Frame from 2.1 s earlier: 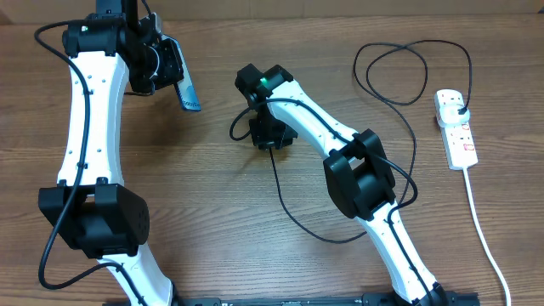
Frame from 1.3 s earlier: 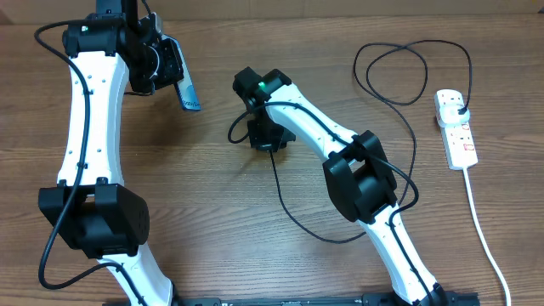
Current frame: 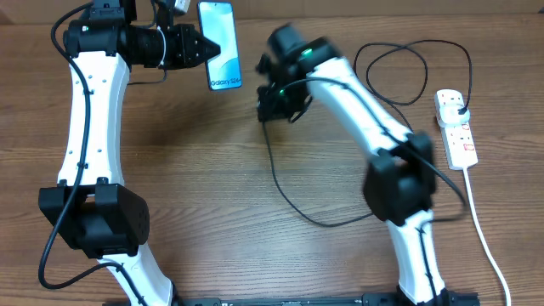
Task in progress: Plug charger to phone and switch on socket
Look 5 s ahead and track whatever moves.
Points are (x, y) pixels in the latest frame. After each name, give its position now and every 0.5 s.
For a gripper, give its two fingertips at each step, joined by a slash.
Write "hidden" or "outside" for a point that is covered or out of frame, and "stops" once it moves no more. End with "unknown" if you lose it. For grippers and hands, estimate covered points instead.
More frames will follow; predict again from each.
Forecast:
Galaxy smartphone: (219, 45) (229, 30) (226, 22) (228, 21) stops
black charger cable plug: (262, 112) (241, 95) (235, 89) (237, 82) (240, 76) (241, 72) (241, 71) stops
robot's left gripper: (220, 48)/(220, 48) (228, 30)/(228, 30) (227, 26)/(227, 26) (227, 21)/(227, 21) stops
robot's right gripper: (263, 115)/(263, 115) (243, 112)/(243, 112) (237, 92)/(237, 92) (240, 91)/(240, 91) (242, 83)/(242, 83) (242, 83)/(242, 83) (242, 82)/(242, 82) (242, 76)/(242, 76) (241, 87)/(241, 87) (244, 77)/(244, 77) (242, 83)/(242, 83)

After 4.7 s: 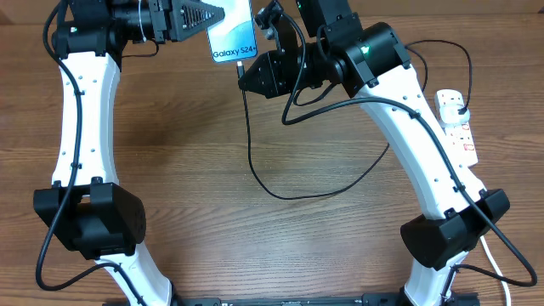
Galaxy smartphone: (228, 18) (227, 17) (225, 16) (224, 16) (224, 16) (226, 17) (224, 35) (230, 87) (236, 115) (245, 126) (251, 132)
black charger cable plug: (241, 69) (238, 68) (236, 67) (233, 65) (232, 65) (235, 66) (235, 83) (238, 130) (242, 155) (250, 164) (256, 168)
robot's left gripper: (226, 18)/(226, 18) (226, 18)/(226, 18) (224, 17)/(224, 17) (222, 16)/(222, 16) (222, 16)/(222, 16) (223, 16)/(223, 16) (223, 39)/(223, 39) (226, 94)/(226, 94) (233, 116)/(233, 116) (243, 127)/(243, 127) (240, 134)/(248, 129)
robot's right gripper: (244, 84)/(244, 84) (241, 82)/(241, 82) (240, 80)/(240, 80) (238, 76)/(238, 76) (237, 71)/(237, 71) (248, 72)/(252, 72) (280, 76)/(292, 77) (304, 73)/(316, 76) (306, 76)/(318, 78) (310, 80)/(322, 82) (310, 80)/(326, 83)

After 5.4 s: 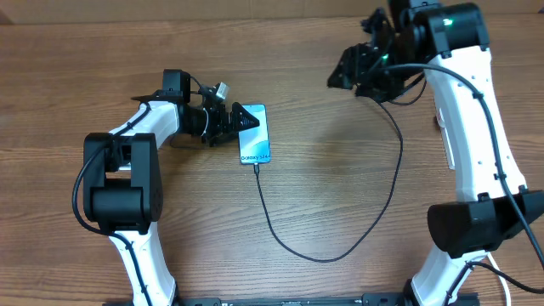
robot's left gripper: (235, 132)/(255, 121) (217, 132)/(243, 121) (177, 91)/(215, 86) (182, 84)/(221, 84) (144, 107)/(193, 97) stops
robot's right gripper: (335, 83)/(359, 90) (373, 79)/(413, 95) (413, 70)/(455, 91) (396, 58)/(433, 82) (422, 74)/(462, 100) (481, 76)/(523, 102) (490, 99)/(527, 123) (487, 107)/(522, 131) (468, 127)/(500, 150) stops

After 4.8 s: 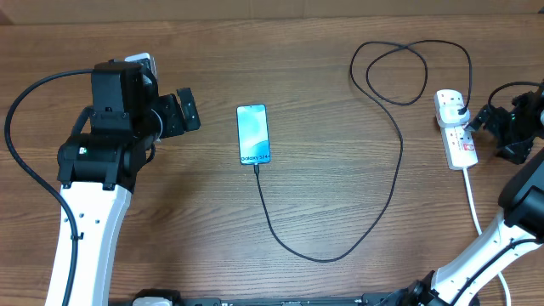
robot's right gripper: (467, 129)/(497, 152) (467, 125)/(497, 148) (465, 126)/(495, 149) (465, 127)/(495, 151) (468, 126)/(498, 150) (469, 126)/(499, 150) (470, 127)/(501, 152) (484, 115)/(516, 142) (479, 121)/(511, 147) (468, 127)/(498, 152) (466, 126)/(497, 150)

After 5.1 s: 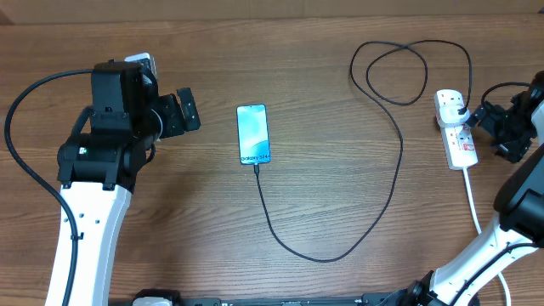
robot's right gripper: (466, 126)/(497, 150) (480, 120)/(512, 146) (508, 108)/outside (441, 133)/(483, 159) (404, 183)/(444, 208) (403, 186)/(443, 211) (404, 180)/(444, 204) (409, 185)/(449, 207) (411, 192)/(452, 211) (408, 192)/(450, 208) (397, 198)/(437, 210)

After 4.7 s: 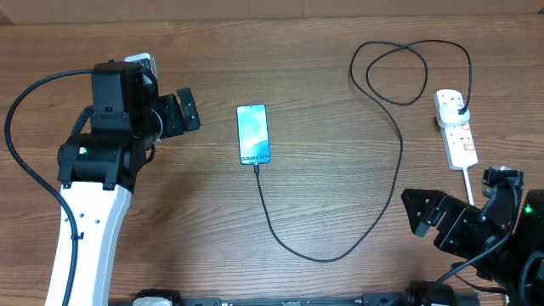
robot's right gripper: (406, 193)/(448, 208) (393, 193)/(432, 197) (390, 189)/(432, 182) (387, 174)/(430, 167) (393, 166)/(439, 162) (391, 166)/(436, 163) (385, 172)/(432, 167) (387, 172)/(435, 167) stops

